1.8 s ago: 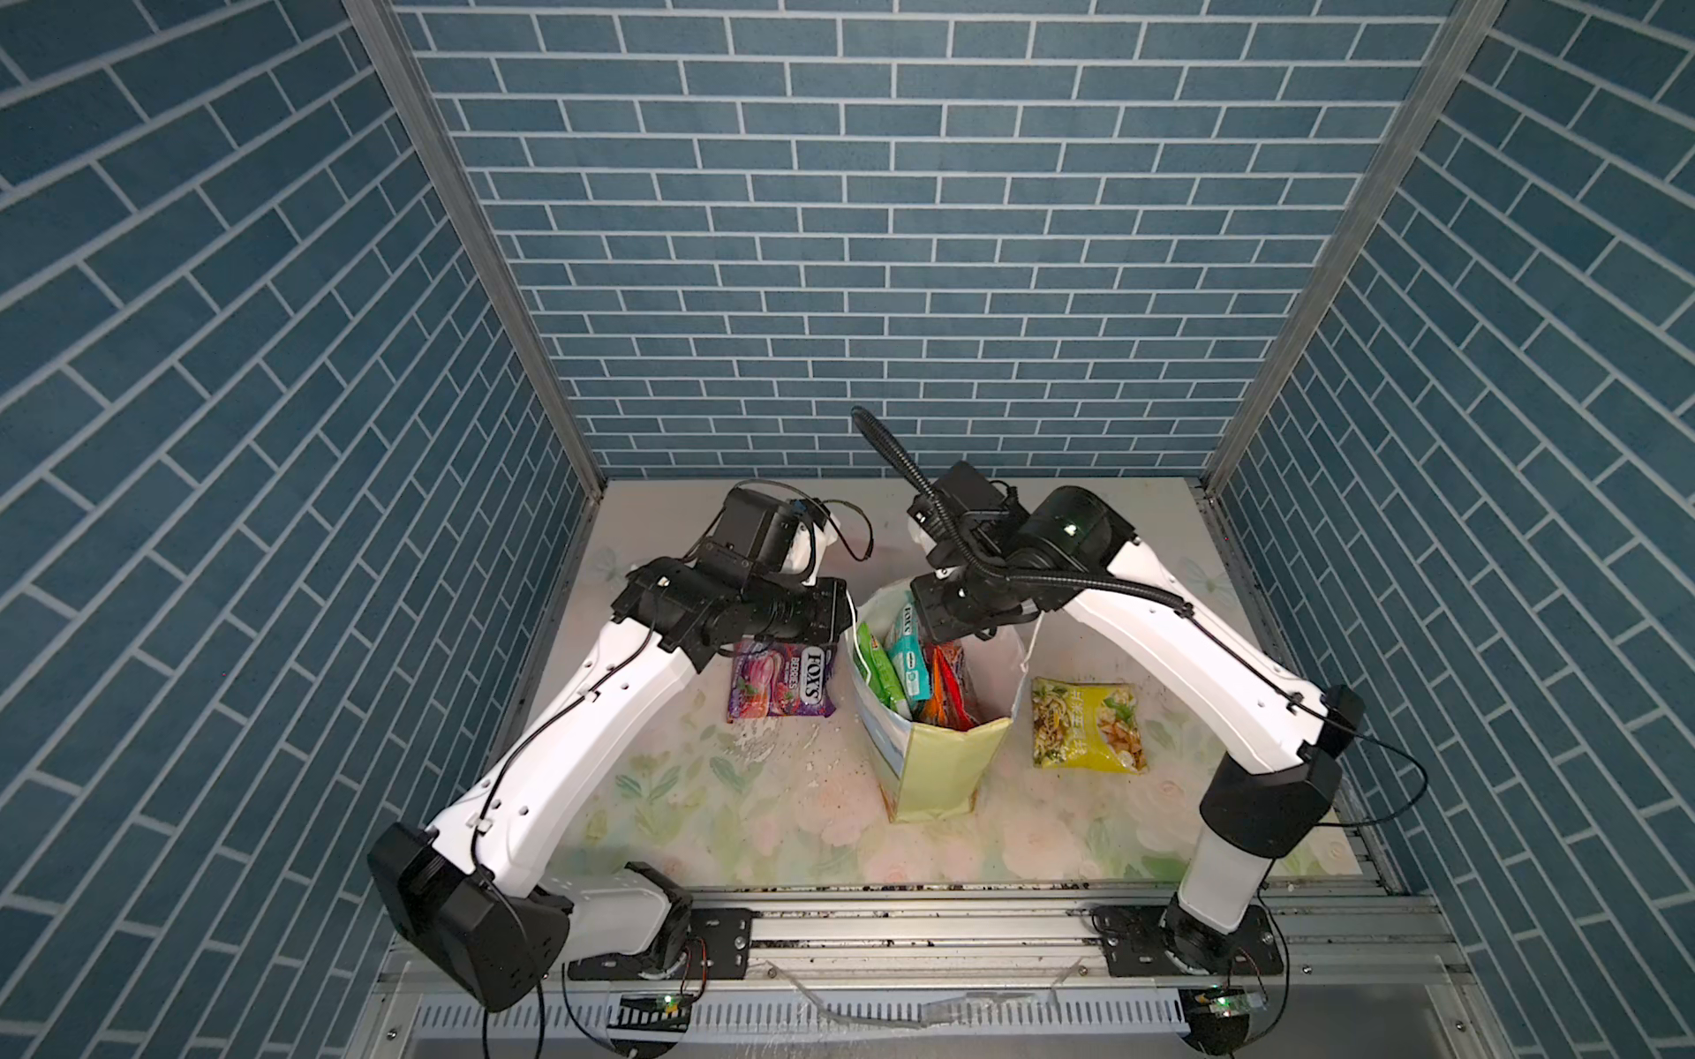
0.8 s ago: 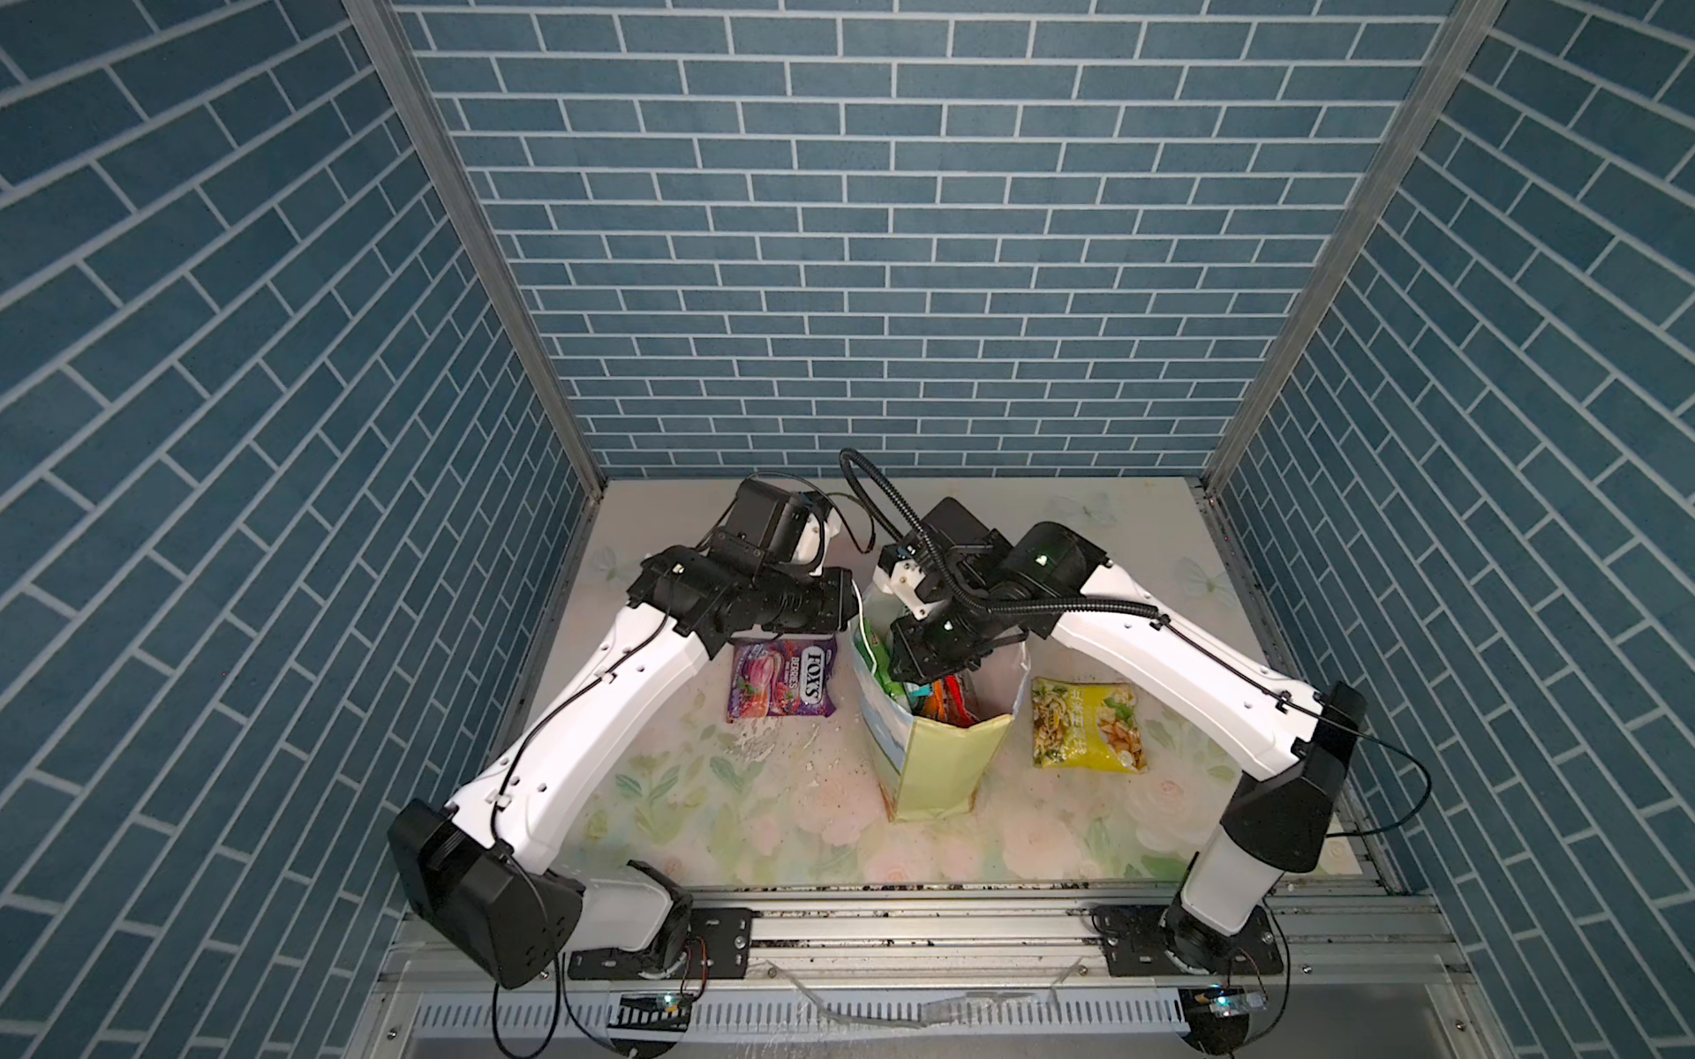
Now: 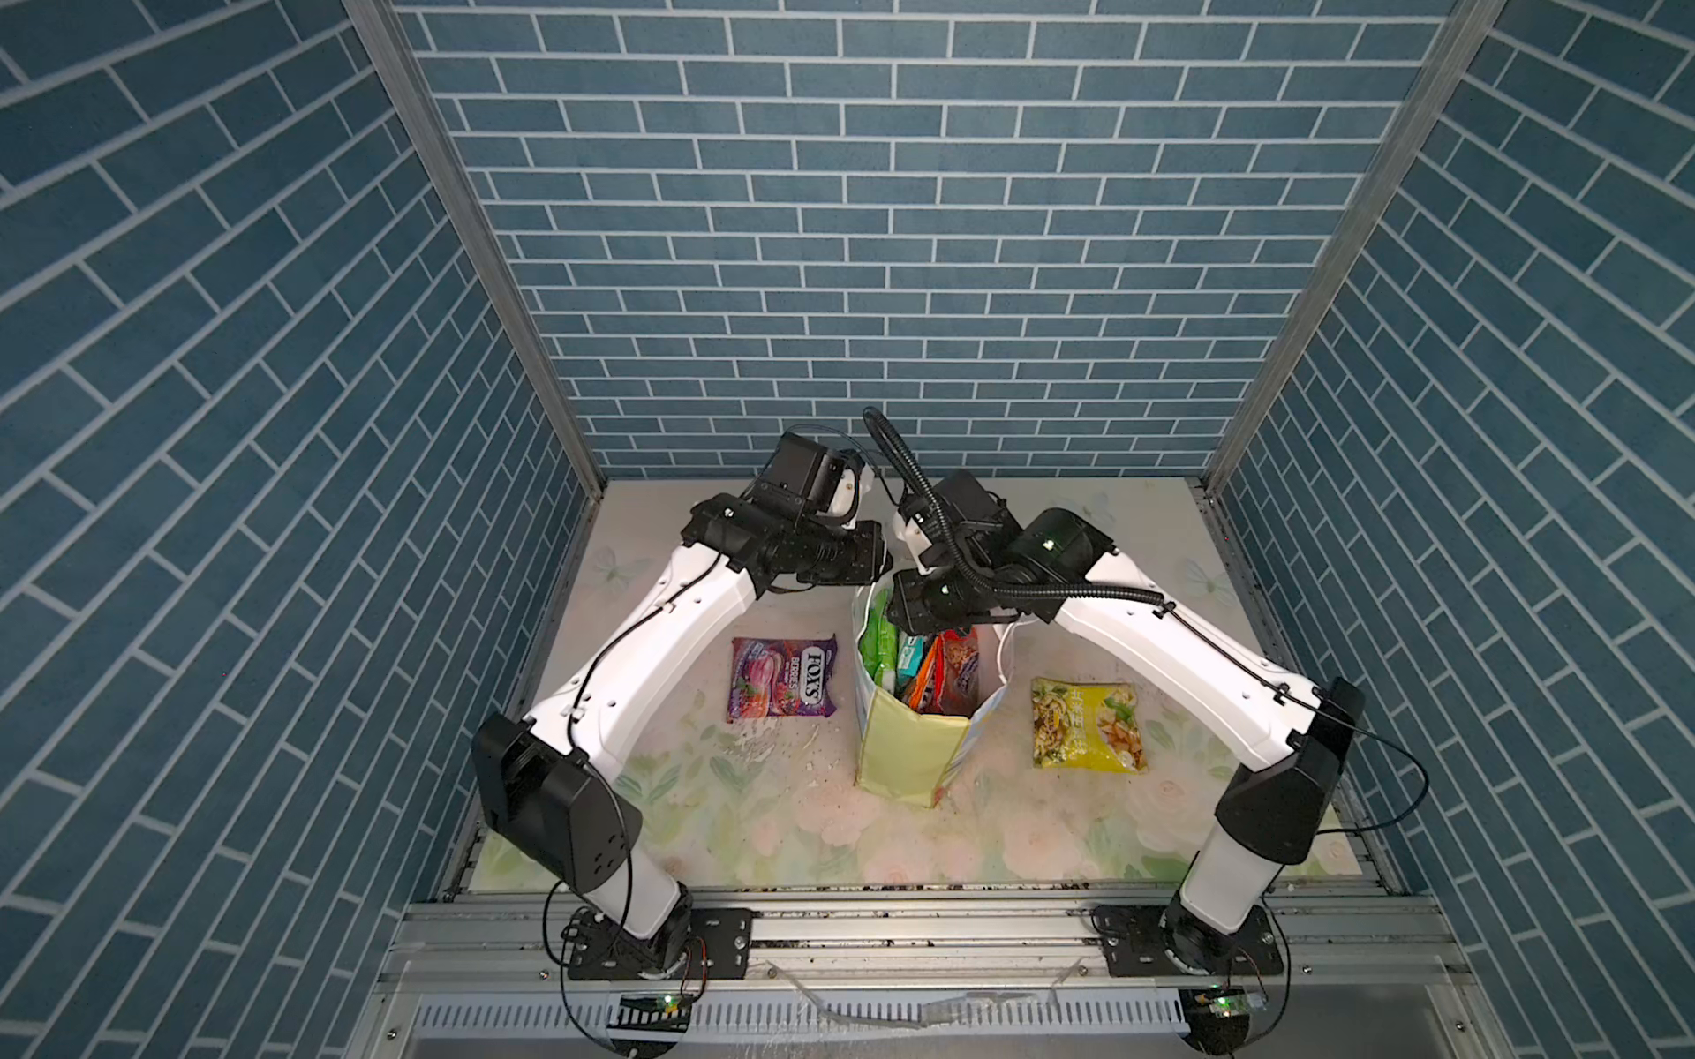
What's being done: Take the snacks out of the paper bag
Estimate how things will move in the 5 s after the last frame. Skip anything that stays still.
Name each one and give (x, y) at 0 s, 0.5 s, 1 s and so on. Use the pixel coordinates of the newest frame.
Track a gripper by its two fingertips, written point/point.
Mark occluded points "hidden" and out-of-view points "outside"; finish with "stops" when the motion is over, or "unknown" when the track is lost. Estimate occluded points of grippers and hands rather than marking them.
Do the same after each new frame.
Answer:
teal snack packet: (911, 651) (911, 650) (912, 646) (916, 635) (916, 633) (917, 631) (919, 627) (942, 624) (956, 631) (961, 643) (961, 649)
robot's left gripper: (880, 563)/(892, 562) (872, 568)/(886, 567) (832, 591)/(861, 592) (807, 643)/(842, 642) (828, 642)/(867, 644) (848, 619)/(867, 621) (860, 608)/(860, 608) (896, 557)/(896, 557) (917, 593)/(917, 593) (924, 595)/(924, 595) (930, 599)/(930, 599)
robot's right gripper: (888, 617)/(905, 614) (879, 611)/(896, 608) (893, 619)/(910, 616) (964, 578)/(982, 575) (1001, 577)/(1019, 574) (1028, 588)/(1047, 586) (1064, 603)/(1083, 602) (1063, 610)/(1082, 609) (1030, 629)/(1040, 629) (981, 674)/(988, 673) (944, 690)/(956, 691)

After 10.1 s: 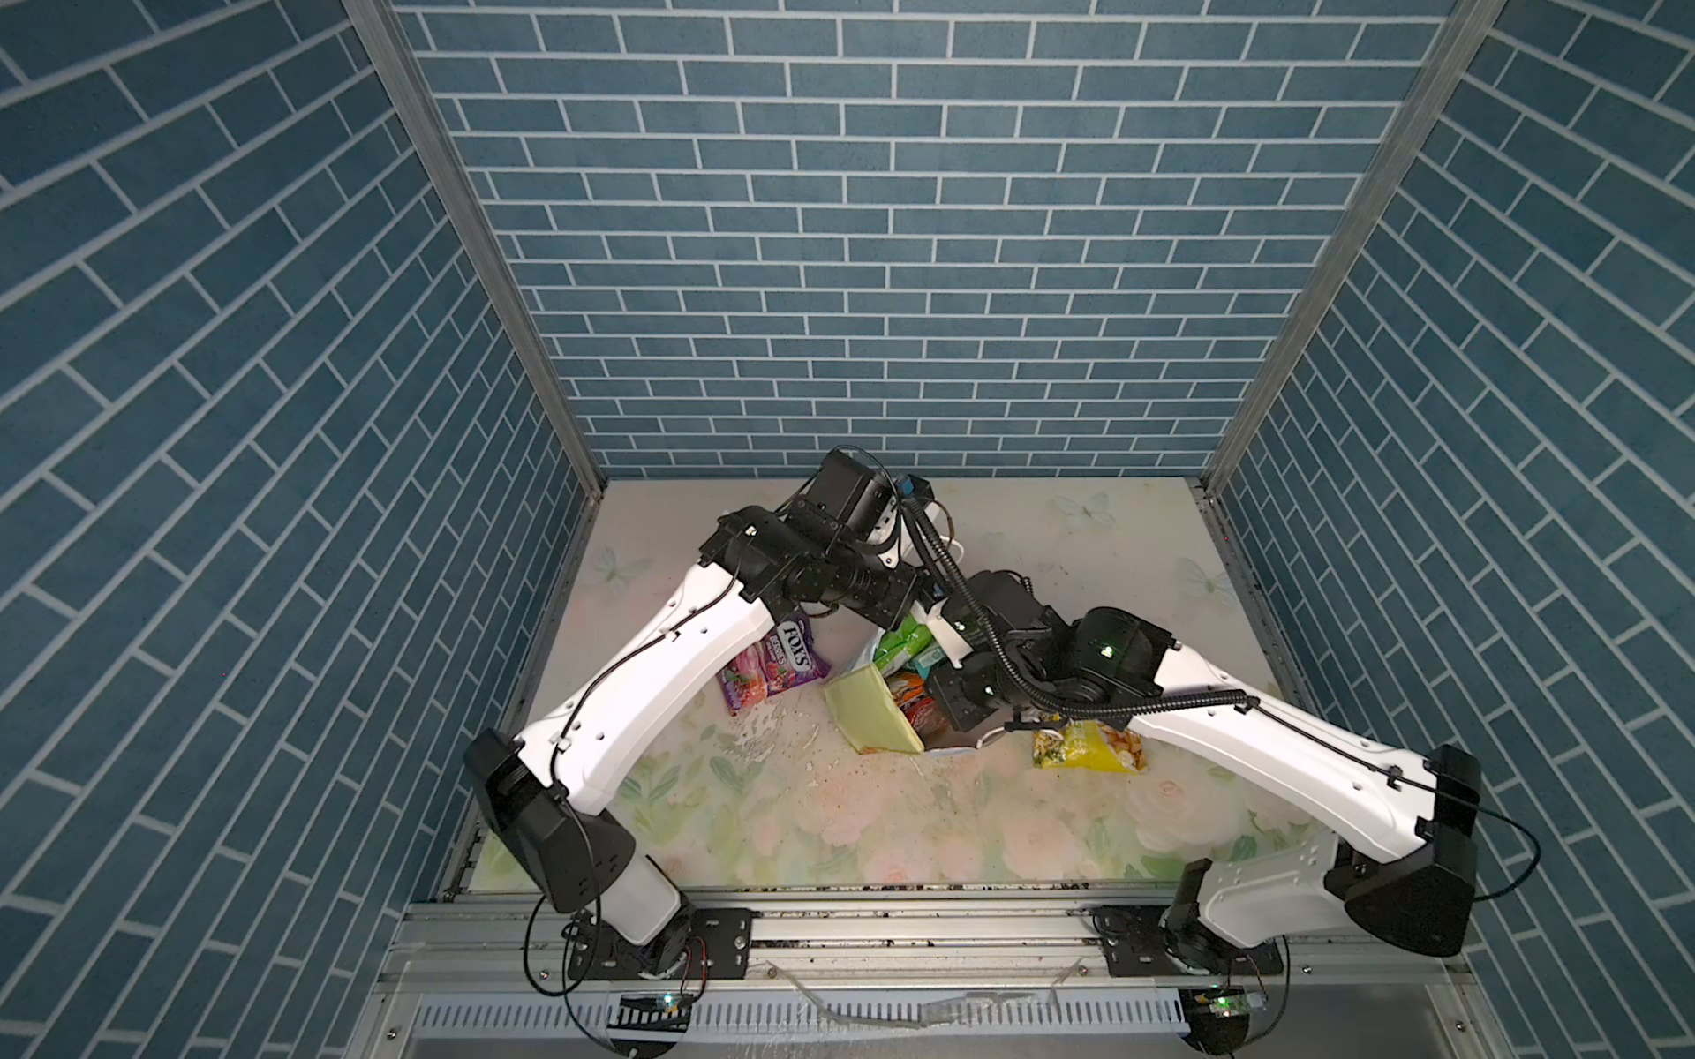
robot's right gripper: (925, 692)/(936, 684) (918, 703)/(929, 691) (925, 702)/(933, 687) (920, 698)/(925, 682) (916, 702)/(919, 687) (920, 686)/(924, 671) (918, 694)/(921, 679) (914, 694)/(916, 684) (913, 681)/(915, 671) (916, 677)/(916, 677) (930, 654)/(930, 654)

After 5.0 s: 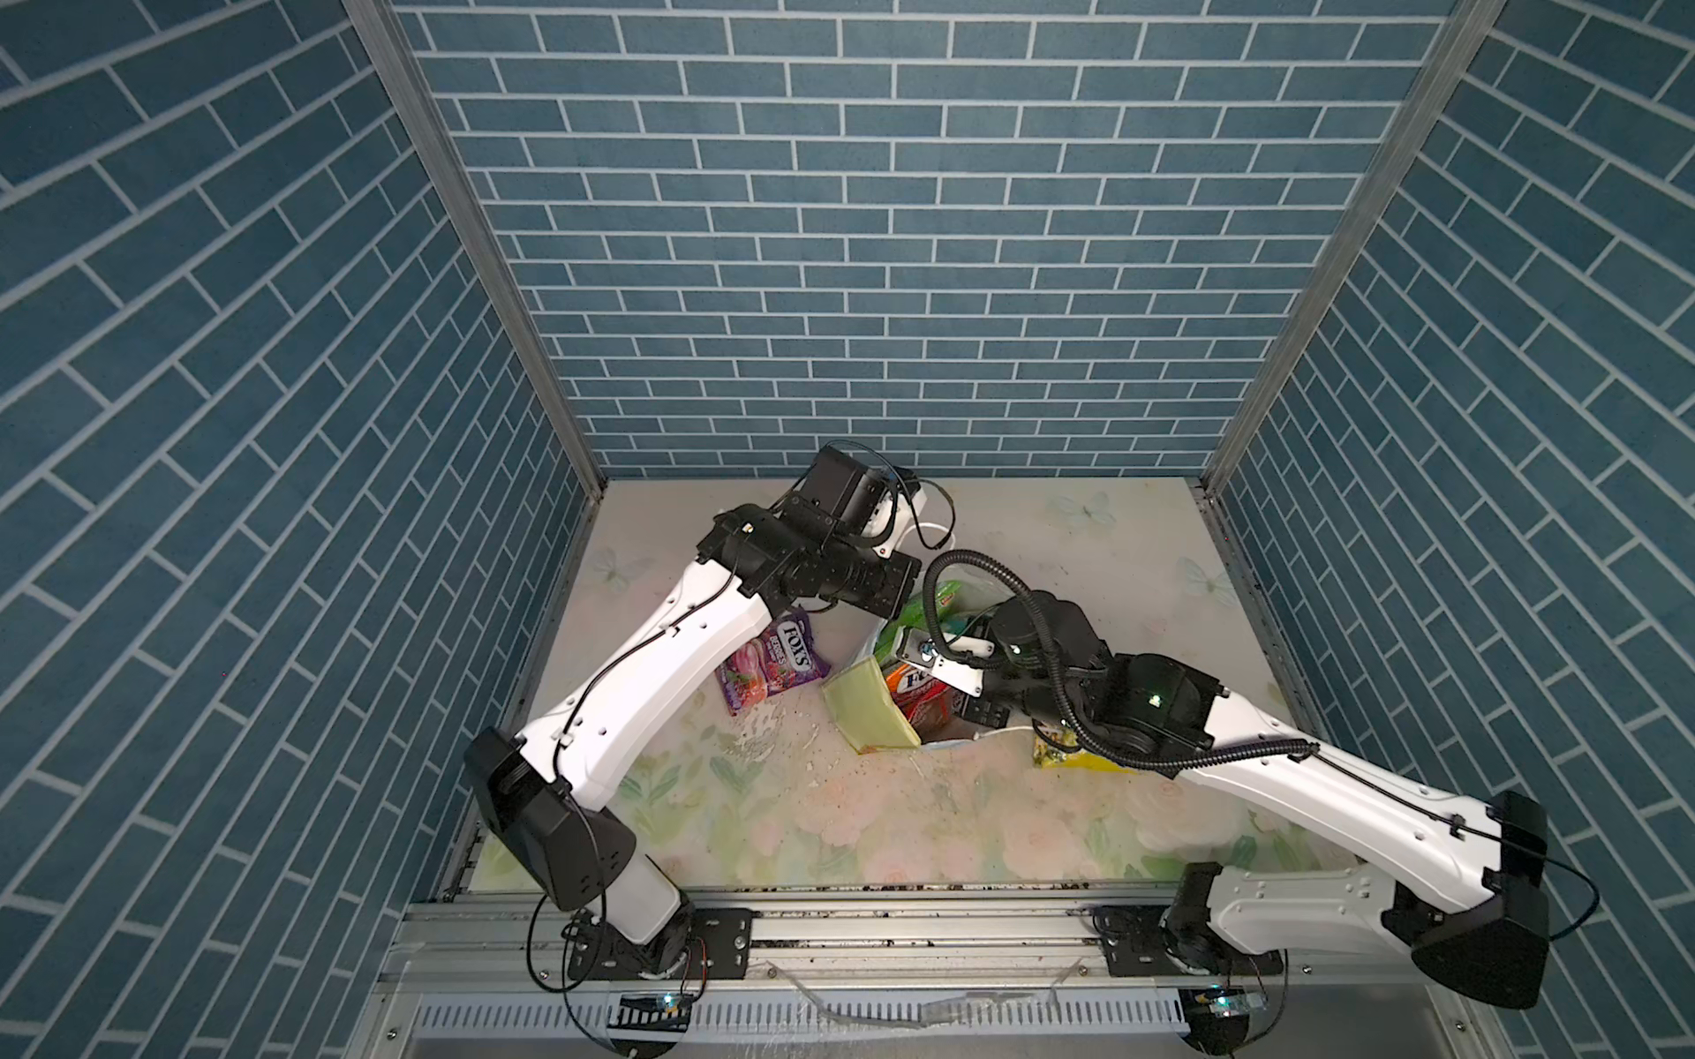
orange Fox's candy packet: (930, 678) (938, 665) (1008, 621) (1079, 578) (1129, 582) (1111, 613) (1062, 606) (1057, 625) (1075, 657) stops
robot's left gripper: (911, 587)/(911, 587) (911, 586)/(911, 586) (910, 585)/(910, 585) (908, 583)/(908, 583) (908, 584)/(908, 584) (903, 588)/(903, 588) (903, 591)/(903, 591) (905, 592)/(905, 592) (912, 598)/(912, 598) (926, 612)/(926, 612) (940, 619)/(940, 619)
robot's right gripper: (930, 654)/(930, 654) (969, 631)/(969, 631) (1017, 581)/(1017, 581) (1130, 513)/(1130, 513) (1215, 535)/(1215, 535) (1121, 582)/(1121, 582) (1066, 576)/(1066, 576) (1071, 601)/(1071, 601) (1091, 622)/(1099, 624) (1120, 593)/(1130, 596) (1056, 632)/(1056, 632)

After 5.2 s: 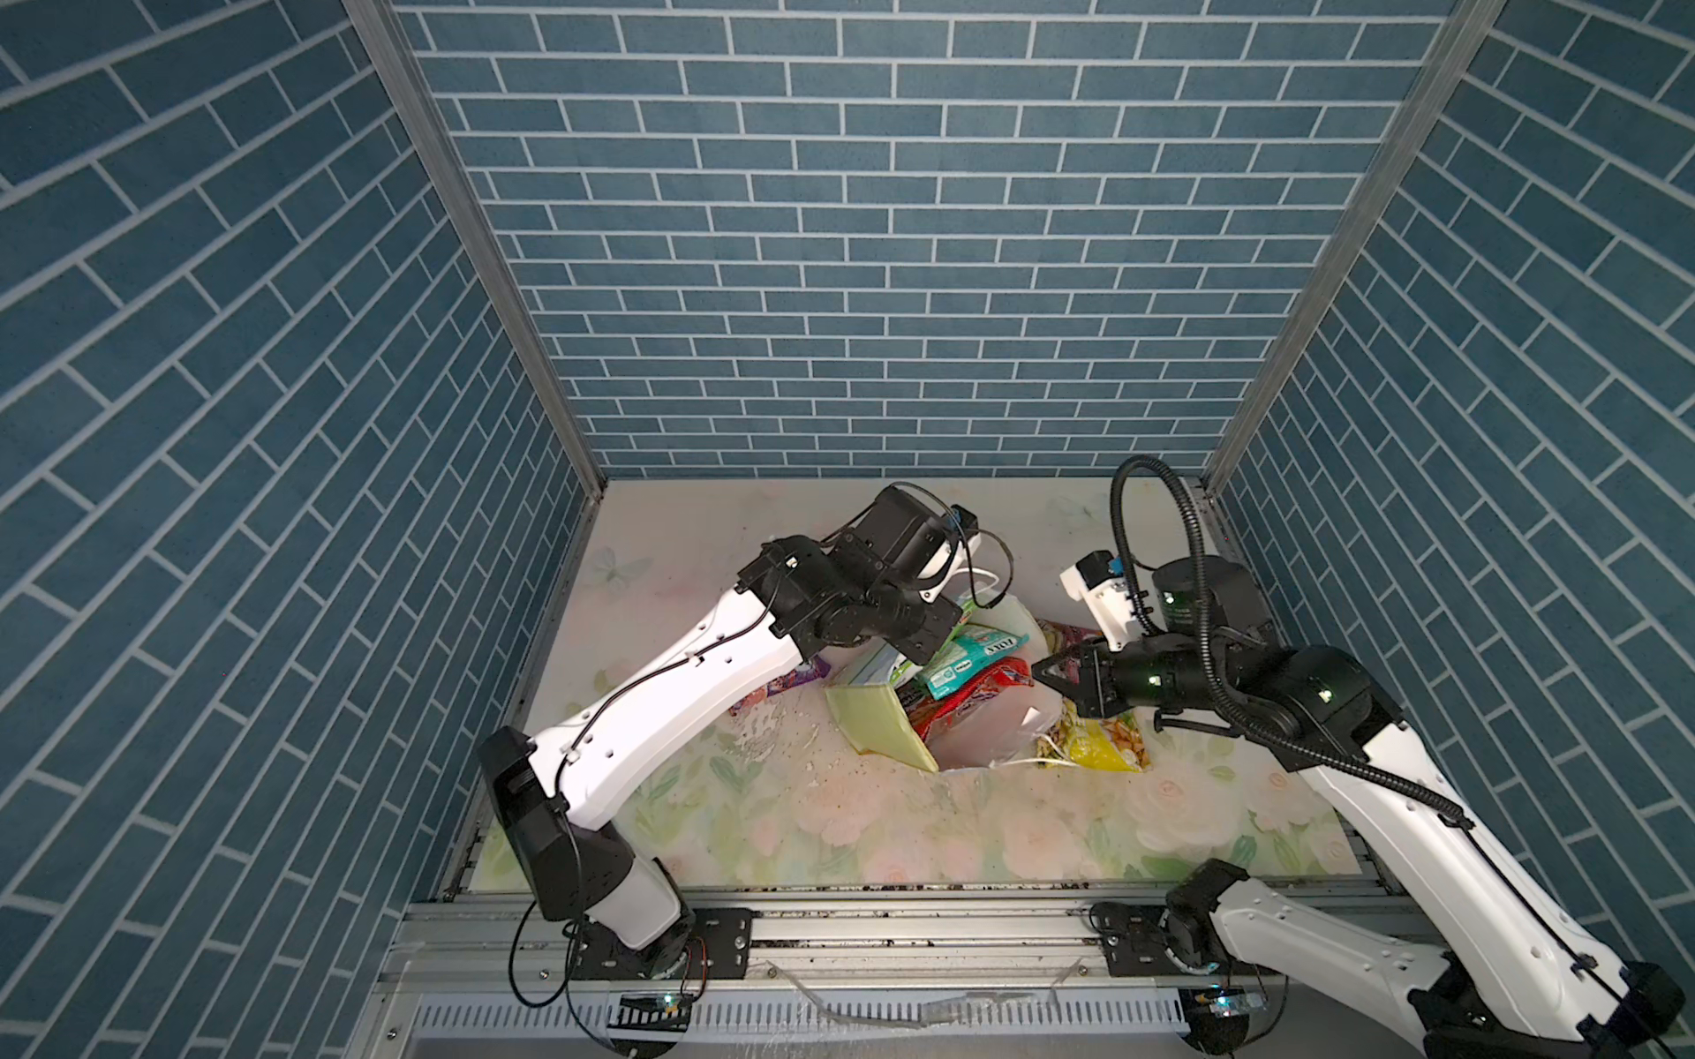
robot's right gripper: (1033, 672)/(1033, 672) (1012, 720)/(1012, 720) (995, 671)/(997, 670) (993, 658)/(1005, 659) (998, 660)/(1010, 663) (986, 667)/(998, 670) (994, 666)/(1005, 668) (999, 673)/(1010, 676) (991, 666)/(1002, 669) (986, 665)/(988, 665) (988, 663)/(988, 663)

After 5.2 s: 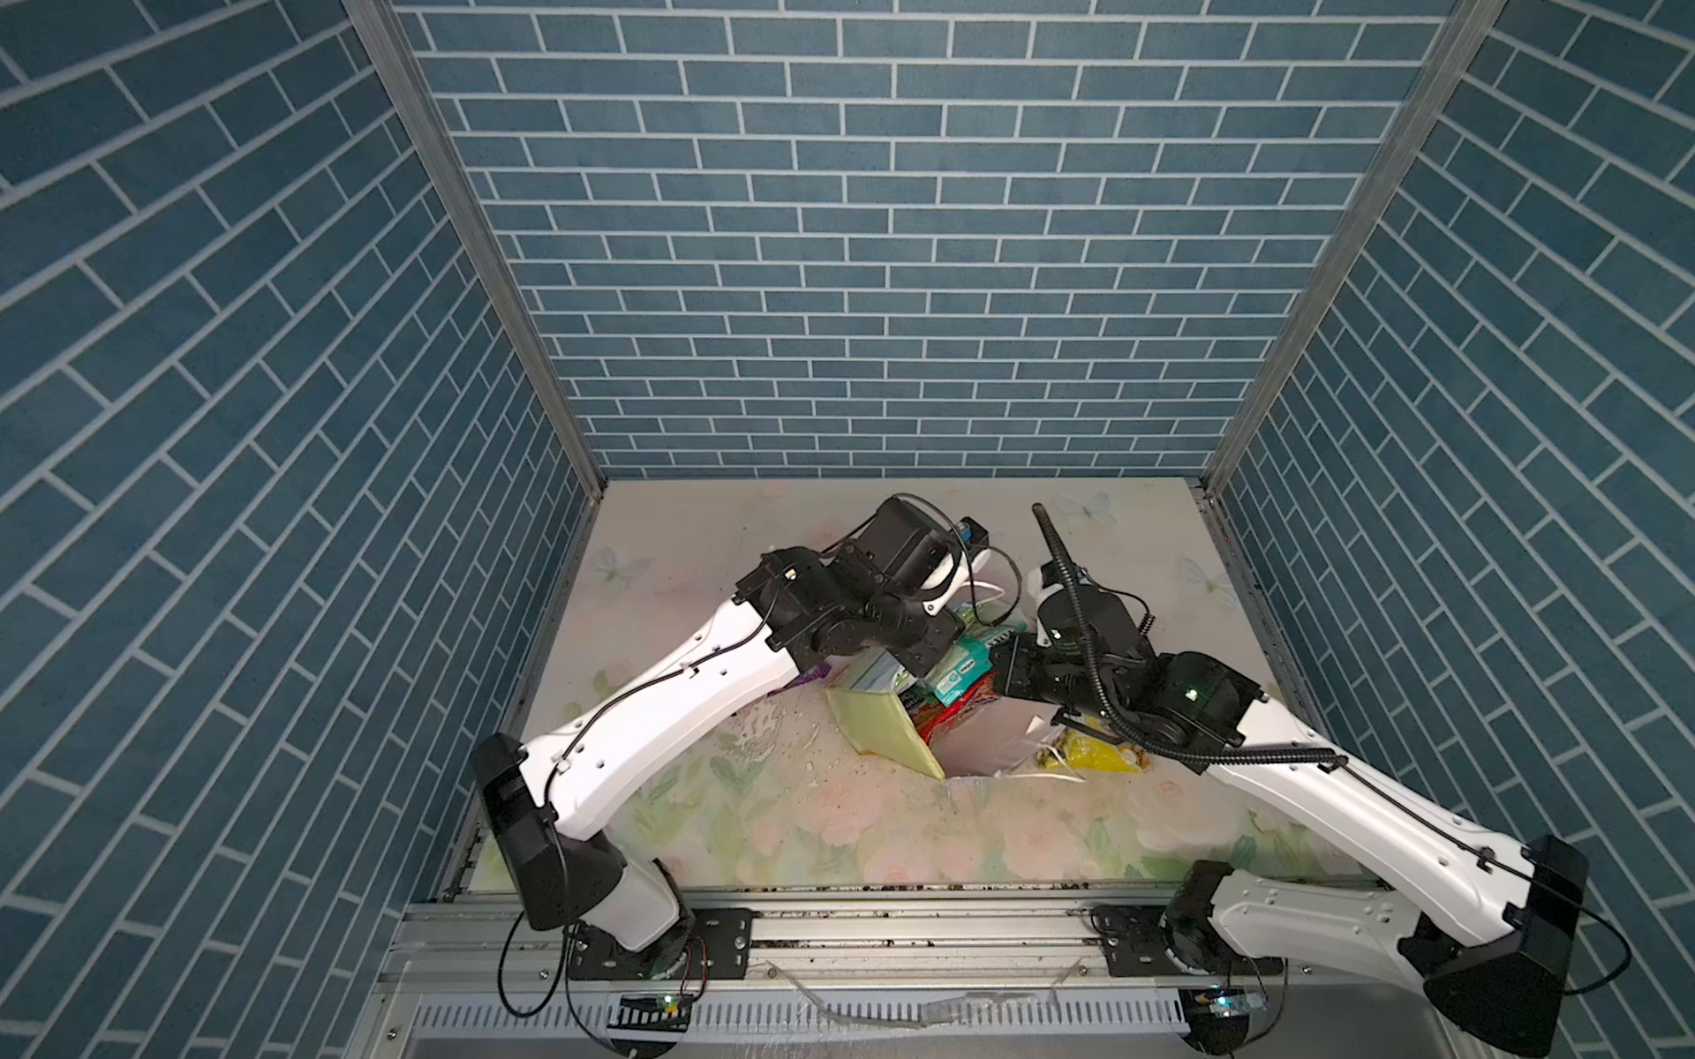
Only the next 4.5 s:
teal snack packet: (967, 665) (980, 663) (1001, 657) (1060, 639) (1136, 631) (1171, 657) (1186, 725) (1185, 735) (1179, 726) (1163, 711)
robot's right gripper: (991, 654)/(991, 654) (1000, 656)/(1000, 656) (1017, 642)/(1017, 642) (1066, 620)/(1066, 620) (1171, 596)/(1171, 596) (1191, 629)/(1191, 629) (1210, 692)/(1210, 692) (1206, 701)/(1206, 701) (1205, 692)/(1205, 692) (1153, 661)/(1153, 661)

